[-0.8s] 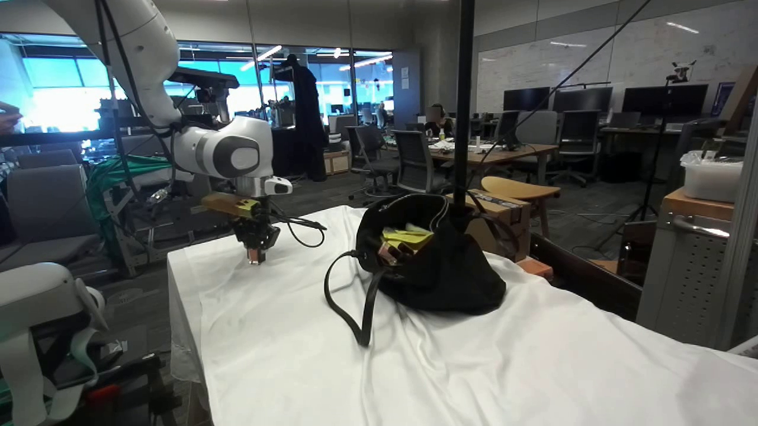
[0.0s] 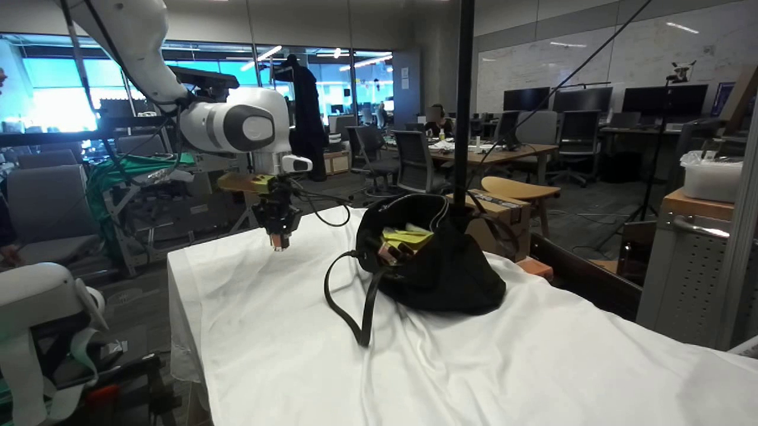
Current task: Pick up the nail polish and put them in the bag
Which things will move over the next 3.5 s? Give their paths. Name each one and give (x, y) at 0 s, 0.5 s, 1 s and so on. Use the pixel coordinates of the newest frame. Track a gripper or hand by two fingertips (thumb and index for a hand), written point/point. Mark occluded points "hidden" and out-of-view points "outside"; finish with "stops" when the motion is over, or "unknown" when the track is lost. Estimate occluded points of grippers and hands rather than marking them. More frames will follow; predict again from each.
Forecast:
pink nail polish bottle: (276, 238) (317, 213) (361, 197) (397, 198) hidden hidden hidden hidden
operator's hand: (2, 71)/(5, 78) (15, 66)/(23, 74) (30, 75)/(40, 81) (40, 84)/(52, 92) (30, 77)/(41, 85) outside outside outside
gripper: (286, 247)/(274, 245) (330, 218)/(318, 218) (377, 198)/(365, 200) (417, 204)/(405, 205) (433, 206)/(412, 209) (422, 204)/(395, 209) (357, 204)/(331, 208) (282, 187)/(261, 193)

